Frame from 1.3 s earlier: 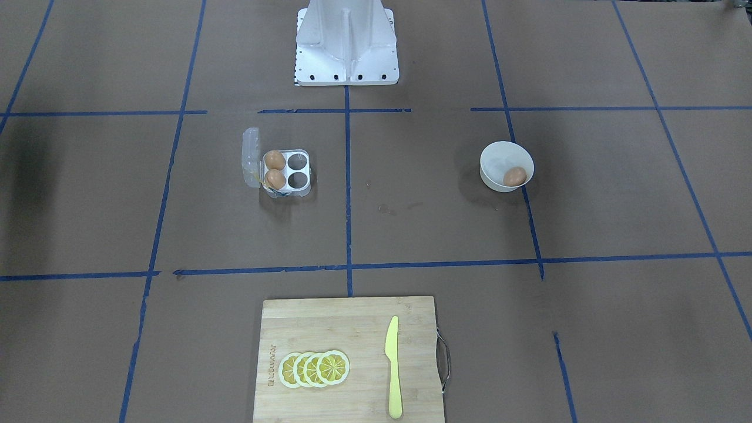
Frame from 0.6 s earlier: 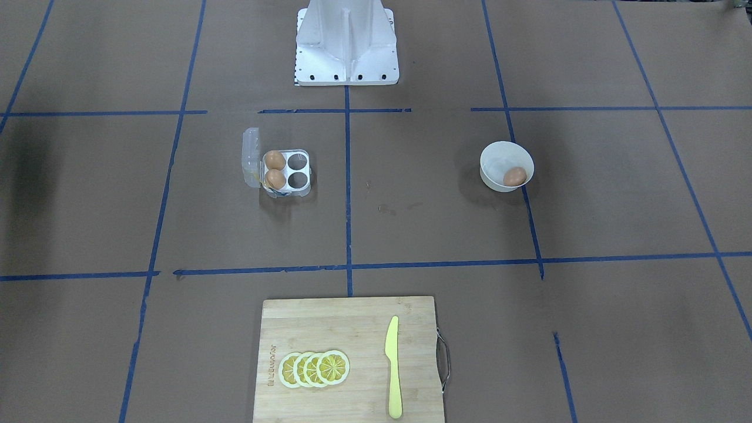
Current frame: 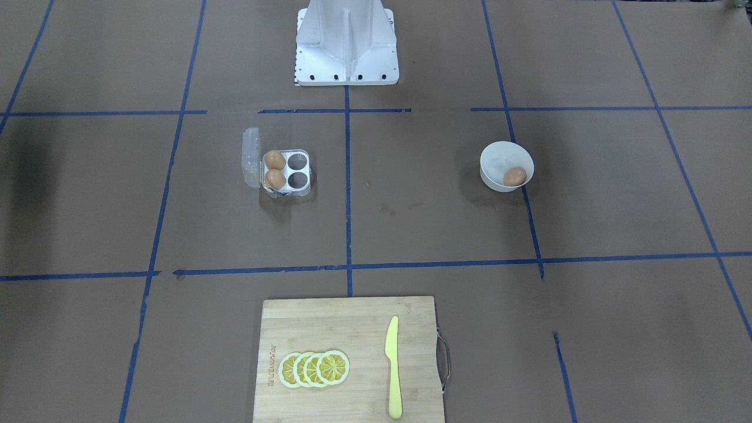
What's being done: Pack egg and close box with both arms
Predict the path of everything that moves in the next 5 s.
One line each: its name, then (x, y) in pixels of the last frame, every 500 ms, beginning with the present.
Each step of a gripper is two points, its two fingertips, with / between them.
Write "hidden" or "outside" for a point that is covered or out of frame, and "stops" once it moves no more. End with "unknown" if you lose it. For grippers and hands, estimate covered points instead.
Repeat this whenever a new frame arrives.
robot's left gripper: outside outside outside outside outside/(735, 178) (700, 200)/(651, 177) (625, 191)/(581, 168) (566, 176)/(528, 156) (537, 167)/(507, 151) (533, 169)/(507, 156) (530, 171)/(506, 159)

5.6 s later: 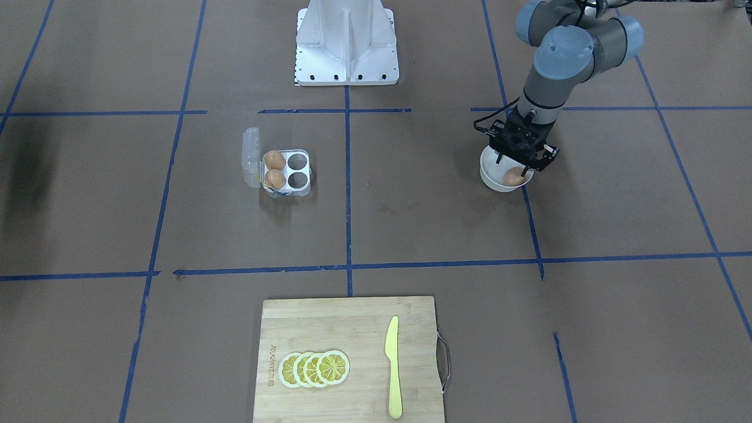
brown egg: (515, 176) (515, 176) (515, 176) (513, 176) (511, 176) (508, 176) (507, 174) (506, 171) (462, 178) (408, 179) (350, 169)
robot's left gripper: (521, 175)/(499, 163) (521, 176)/(499, 164) (522, 177)/(499, 165) (522, 177)/(499, 165) (520, 179)/(498, 167) (518, 180)/(497, 169) (516, 180)/(500, 171) (518, 173)/(500, 165) (481, 181)/(462, 171) (409, 185)/(392, 173) (339, 176)/(324, 163)

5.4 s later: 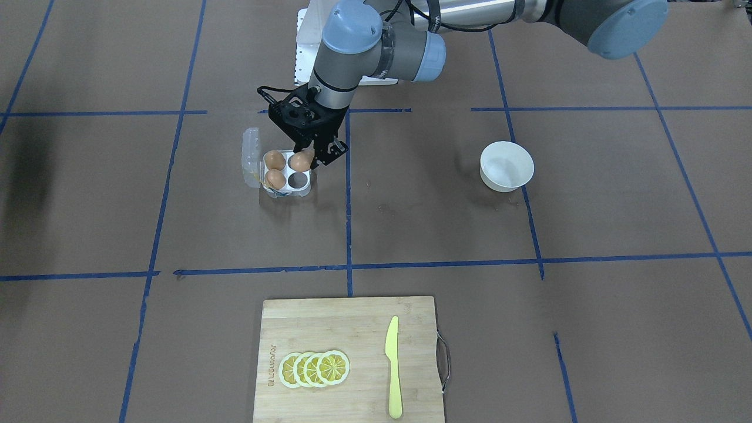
robot's left gripper: (311, 168)/(297, 154) (301, 165)/(287, 153) (300, 160)/(286, 148) (300, 159)/(286, 147) (309, 163)/(279, 138) (316, 170)/(284, 145) (408, 200)/(368, 180) (522, 234)/(477, 212) (592, 246)/(543, 223) (596, 245)/(547, 222) (609, 245)/(558, 222)
robot's right gripper: outside outside outside outside outside outside (1, 223)/outside (122, 200)/(83, 207) (206, 189)/(200, 190) (270, 170)/(270, 170) (271, 170)/(271, 170)

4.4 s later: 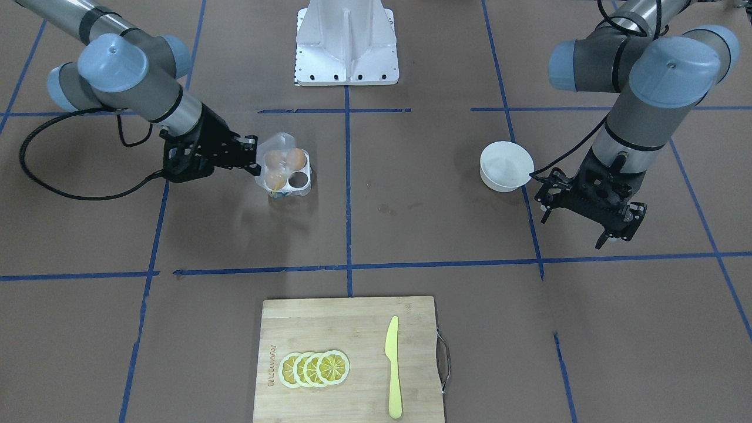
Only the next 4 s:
robot's left gripper: (596, 246)/(546, 222) (603, 245)/(553, 222) (688, 240)/(633, 216) outside/(725, 201) outside outside outside outside outside
robot's right gripper: (257, 174)/(257, 174) (279, 167)/(279, 167) (186, 207)/(169, 208) (49, 219)/(6, 222) outside outside outside outside outside

